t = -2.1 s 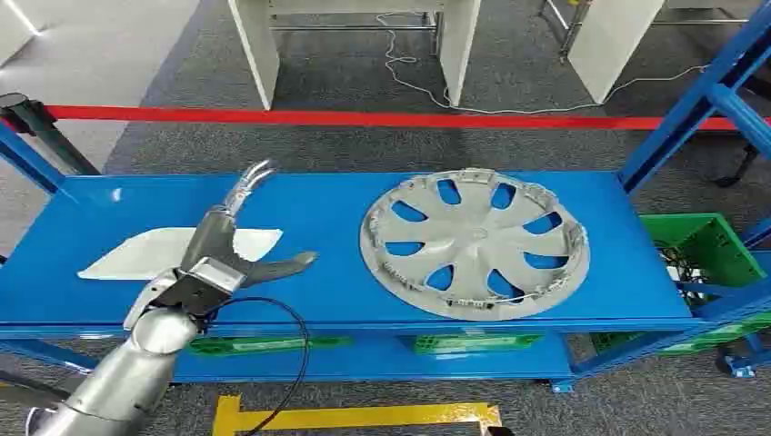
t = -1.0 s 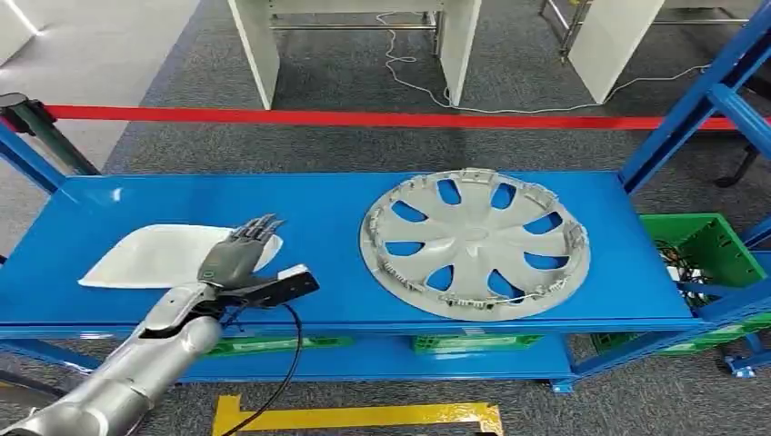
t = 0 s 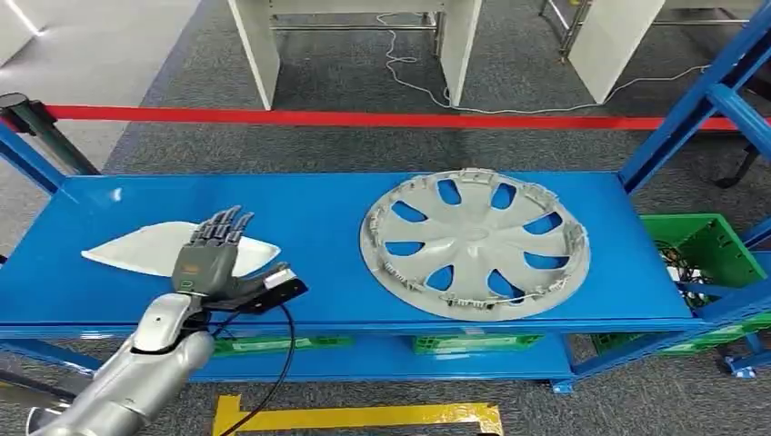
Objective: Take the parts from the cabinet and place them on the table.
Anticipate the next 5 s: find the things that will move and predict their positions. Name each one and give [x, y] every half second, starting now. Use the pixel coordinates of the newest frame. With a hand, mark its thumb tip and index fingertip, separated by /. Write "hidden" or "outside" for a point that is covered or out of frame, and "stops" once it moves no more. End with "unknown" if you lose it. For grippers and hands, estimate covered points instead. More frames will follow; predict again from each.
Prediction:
white side mirror cover: [182, 251] [182, 251] [182, 251] [183, 251] [185, 251] [180, 249] [161, 238] [155, 241] [149, 232] [135, 230] [116, 232]
left robot hand: [287, 265]/[254, 213] [276, 269]/[249, 218] [251, 276]/[229, 224] [233, 278]/[214, 226] [223, 280]/[214, 227] [208, 275]/[209, 230] [200, 257]/[205, 251] [200, 254]/[197, 245] [191, 249]/[167, 244] [179, 251]/[149, 244] [166, 258]/[137, 246]

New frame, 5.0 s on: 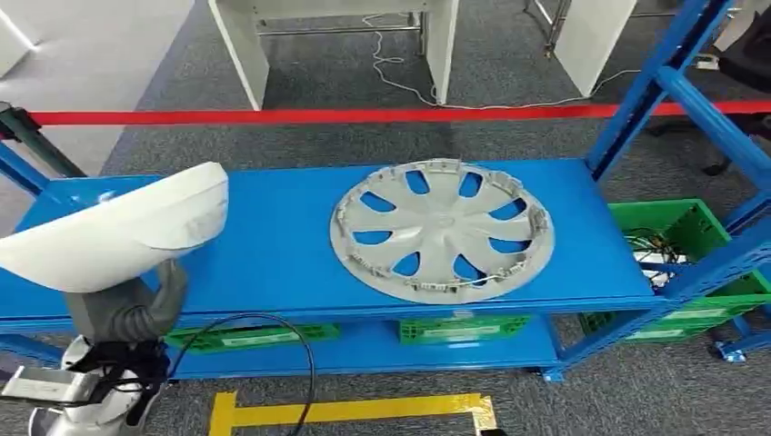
white side mirror cover: [116, 232] [106, 252] [96, 271] [87, 278] [89, 283] [88, 284] [92, 283] [88, 285] stops
left robot hand: [166, 258]/[137, 246] [155, 279]/[125, 265] [143, 301]/[113, 284] [134, 306]/[104, 290] [139, 310]/[107, 295] [139, 313]/[106, 296] [146, 312]/[111, 295] [141, 314]/[107, 297] [140, 315]/[107, 299] stops

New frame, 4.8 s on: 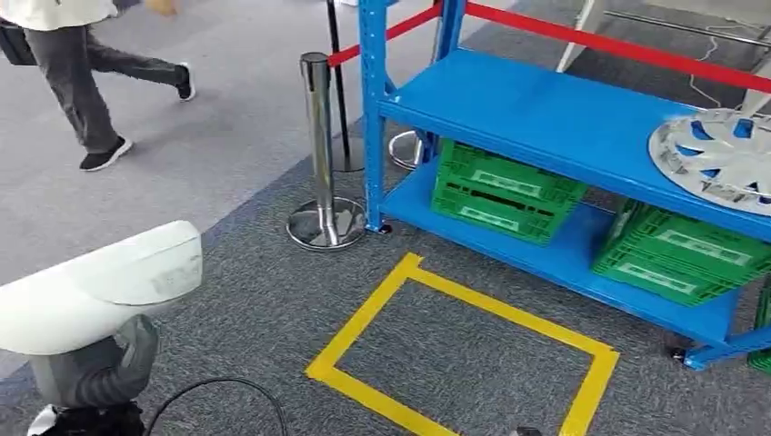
white side mirror cover: [88, 289] [82, 293] [76, 298] [71, 301] [69, 300] [67, 300] [70, 298] [70, 297] [69, 298] [73, 298] [63, 300]
left robot hand: [139, 316]/[107, 301] [129, 319]/[99, 305] [119, 323]/[91, 309] [111, 326]/[84, 312] [113, 325]/[84, 311] [116, 324]/[83, 311] [118, 322]/[86, 309] [117, 321]/[86, 307] [116, 323]/[85, 309] [123, 322]/[89, 309] [109, 324]/[79, 311]

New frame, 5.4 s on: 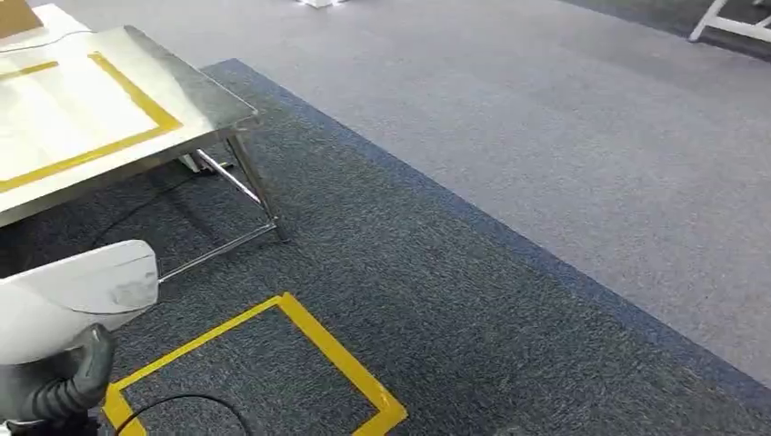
white side mirror cover: [55, 302] [46, 305] [51, 299] [41, 300] [49, 299] [49, 299] [48, 299] [47, 299] [45, 299] [44, 300] [58, 281]
left robot hand: [98, 325]/[70, 313] [87, 326]/[60, 316] [100, 320]/[67, 310] [88, 320]/[57, 311] [98, 320]/[66, 310] [97, 321]/[66, 310] [96, 321]/[65, 310] [96, 322]/[64, 310] [96, 322]/[64, 310] [96, 323]/[63, 311] [113, 310]/[93, 296]

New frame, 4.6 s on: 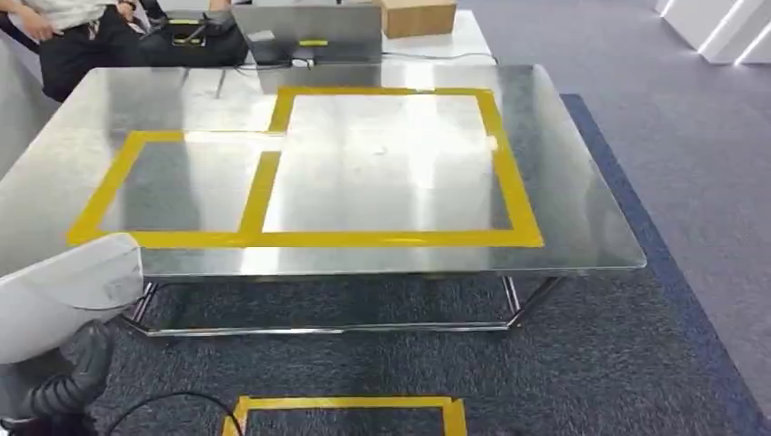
white side mirror cover: [43, 300] [61, 277] [59, 233] [49, 186] [73, 171] [125, 191] [149, 210] [125, 201] [143, 180] [164, 155] [181, 129]
left robot hand: [96, 323]/[63, 311] [117, 306]/[101, 292] [111, 262]/[106, 247] [90, 206]/[89, 192] [108, 192]/[104, 167] [150, 206]/[135, 152] [177, 229]/[147, 151] outside outside [110, 424]/[87, 394] outside

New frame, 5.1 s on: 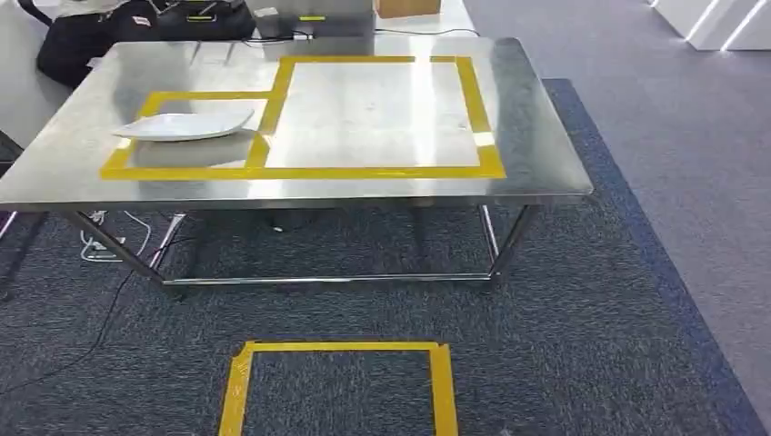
white side mirror cover: [184, 124] [194, 105] [246, 88] [325, 81] [428, 82] [510, 85] [631, 110] [724, 133] hidden hidden hidden

